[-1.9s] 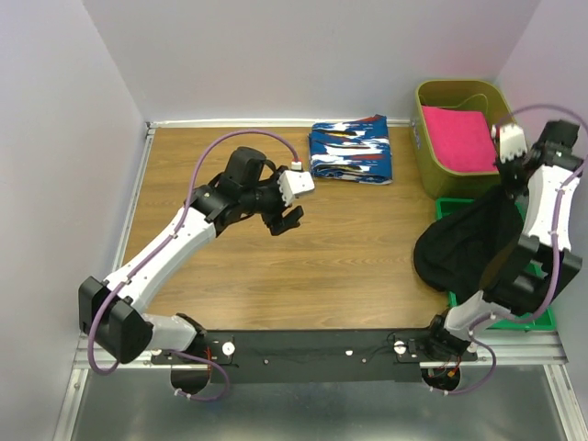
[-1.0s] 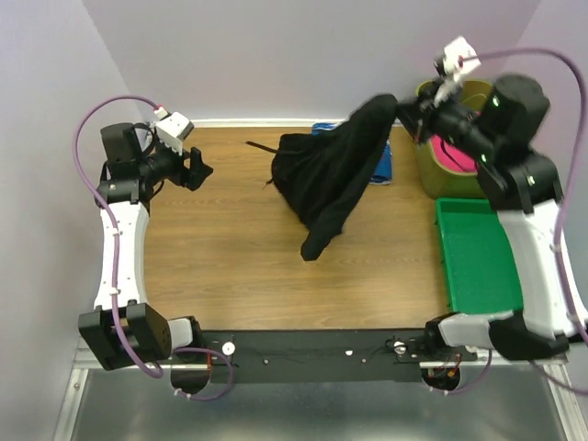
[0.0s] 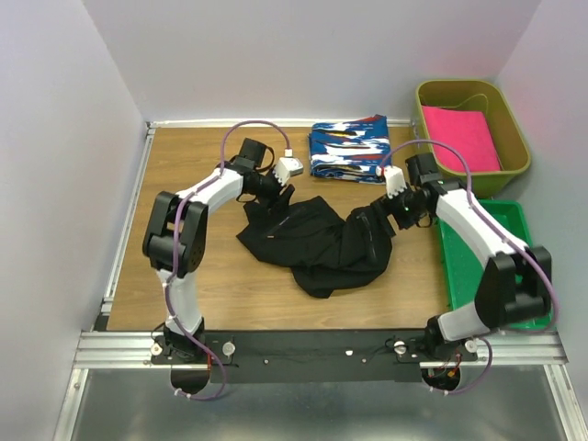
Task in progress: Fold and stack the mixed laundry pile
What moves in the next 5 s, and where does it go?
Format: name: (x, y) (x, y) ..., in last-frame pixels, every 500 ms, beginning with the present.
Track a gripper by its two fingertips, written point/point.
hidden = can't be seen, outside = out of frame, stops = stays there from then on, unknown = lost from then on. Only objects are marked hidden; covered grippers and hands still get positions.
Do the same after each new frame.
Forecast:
black shorts: (317, 244) (297, 249) (285, 252) (285, 252) (287, 251) (293, 235) (301, 187) (305, 188) (295, 226) (284, 241) (275, 241)
robot's left gripper: (280, 199)/(288, 211) (249, 237)/(249, 237) (250, 196)/(259, 206) (260, 210)/(269, 218) (268, 217)/(268, 217) (244, 204)/(244, 204) (222, 143)/(222, 143) (193, 178)/(193, 178) (205, 163)/(205, 163) (152, 204)/(168, 207) (181, 198)/(186, 201)
robot's right gripper: (379, 234)/(399, 222) (371, 235)/(378, 232) (358, 211)/(375, 205) (314, 207)/(331, 197) (321, 211)/(321, 210) (360, 209)/(360, 209) (372, 138)/(372, 138) (406, 132)/(406, 132) (348, 120)/(348, 120) (311, 148)/(330, 135) (299, 262)/(305, 252)

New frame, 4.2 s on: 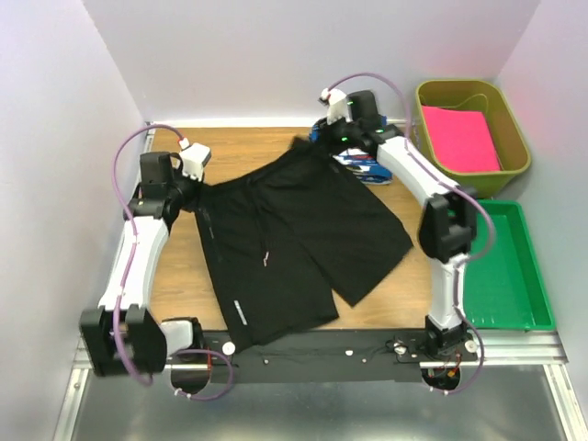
black shorts: (289, 241) (281, 241) (272, 241) (281, 248) (289, 253) (285, 258) (276, 266) (271, 269) (271, 269) (271, 272) (271, 276)
robot's left gripper: (198, 194)/(201, 195) (158, 197)/(171, 201) (198, 200)/(201, 202) (195, 241)/(195, 241) (216, 203)/(216, 203) (243, 202)/(243, 202) (214, 234)/(214, 234) (202, 200)/(211, 209) (208, 200)/(215, 207) (209, 218)/(215, 223) (207, 196)/(213, 203)
robot's right gripper: (314, 149)/(322, 144) (319, 178)/(334, 164) (300, 269)/(305, 260) (332, 254)/(337, 246) (348, 244)/(352, 232) (341, 246)/(348, 235) (341, 252)/(348, 242) (336, 188)/(345, 179) (332, 208)/(340, 201) (338, 244)/(344, 236) (334, 199)/(345, 187)

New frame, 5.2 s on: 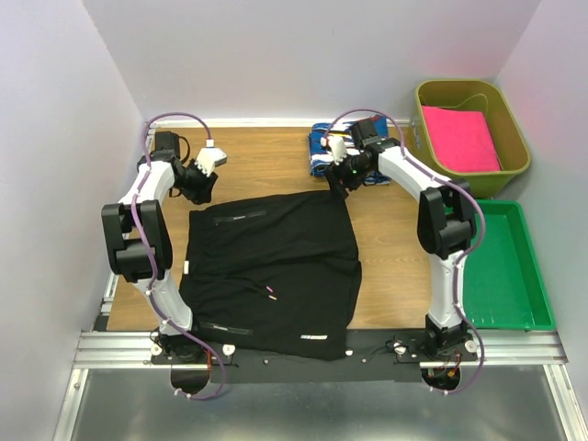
black shorts: (271, 276) (271, 276) (271, 275) (271, 273) (270, 269) (265, 272) (263, 279) (265, 242) (268, 242) (269, 250) (266, 252)
robot's left gripper: (203, 193)/(210, 200) (197, 195)/(204, 202) (194, 196)/(201, 203) (198, 207)/(204, 213) (198, 194)/(198, 194) (188, 222)/(188, 222) (193, 252)/(193, 252) (190, 197)/(190, 197) (186, 212)/(186, 212) (193, 261)/(193, 261) (179, 235)/(179, 235)
robot's right gripper: (331, 199)/(342, 188) (327, 197)/(337, 185) (329, 197)/(334, 189) (331, 194)/(331, 194) (328, 175)/(328, 175) (330, 232)/(330, 232) (330, 266)/(330, 266) (338, 203)/(338, 203) (347, 210)/(347, 210) (343, 266)/(343, 266) (336, 245)/(336, 245)

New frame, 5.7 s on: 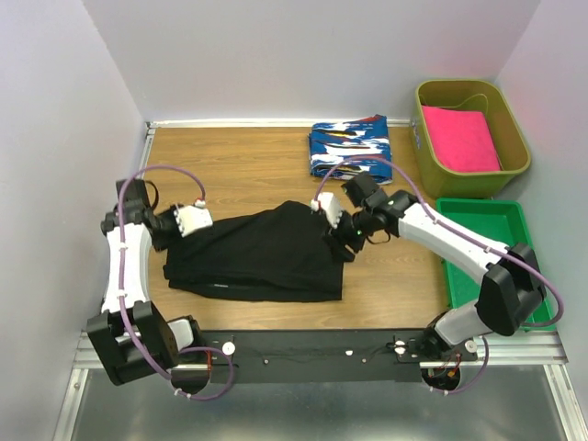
black shorts: (261, 256) (261, 257) (262, 250) (267, 242) (237, 228) (244, 216) (247, 214) (222, 217) (250, 218) stops
robot's left gripper: (171, 227)/(176, 240) (181, 234)/(185, 244) (186, 247)/(188, 250) (211, 212)/(212, 217) (206, 228)/(206, 228) (186, 226)/(186, 226) (223, 222)/(223, 222) (186, 239)/(186, 239) (223, 246)/(225, 248) (196, 242)/(201, 267) (220, 234)/(217, 260)
robot's right gripper: (332, 261)/(338, 246) (318, 248)/(327, 237) (328, 218)/(338, 207) (326, 211)/(337, 199) (325, 244)/(335, 232) (314, 215)/(326, 203) (312, 221)/(323, 211) (274, 195)/(283, 185) (294, 176)/(305, 165) (256, 221)/(263, 210) (258, 248)/(262, 243)

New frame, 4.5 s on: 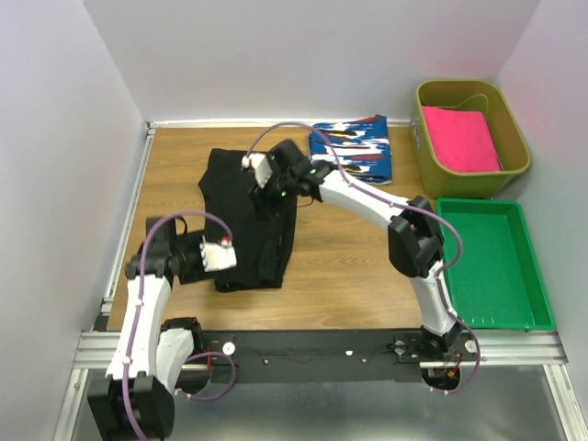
black shorts: (250, 218) (250, 218) (250, 218) (250, 217) (252, 227) (263, 248) (280, 259) (280, 251) (279, 241) stops
robot's left gripper: (196, 242)/(201, 267) (221, 234)/(217, 260) (260, 271)/(255, 298) (261, 265)/(260, 290) (270, 272)/(270, 272) (277, 296)/(277, 296) (283, 292)/(283, 292) (282, 227)/(282, 227) (280, 213)/(278, 216) (253, 161)/(253, 181) (240, 209)/(245, 214)
robot's right gripper: (256, 222)/(263, 210) (258, 248)/(262, 243) (261, 245)/(265, 241) (262, 246)/(265, 243) (267, 256)/(269, 252) (272, 243)/(278, 235) (269, 216)/(276, 207) (268, 224)/(271, 219) (264, 226)/(270, 217) (279, 189)/(293, 176) (294, 206)/(303, 198)

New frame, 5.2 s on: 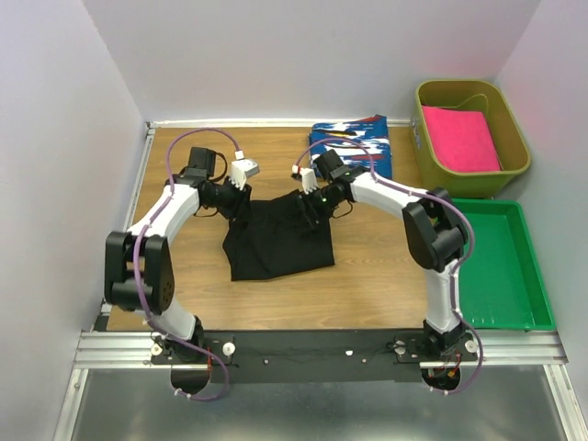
black shorts: (278, 238) (281, 232) (281, 230) (281, 230) (281, 230) (281, 228) (283, 226) stops
robot's left gripper: (250, 214)/(254, 217) (240, 208)/(252, 215) (226, 204)/(246, 208) (230, 212)/(249, 214) (231, 217)/(250, 218) (238, 215)/(250, 215) (237, 214)/(250, 214) (237, 213)/(251, 213) (238, 211)/(250, 211) stops
robot's right gripper: (298, 233)/(308, 226) (297, 226)/(316, 217) (304, 210)/(328, 203) (308, 209)/(332, 204) (302, 209)/(324, 204) (300, 206)/(320, 202) (302, 202)/(325, 198) (300, 198)/(322, 193) (301, 199)/(322, 194) (305, 199)/(329, 193) (307, 198)/(321, 194)

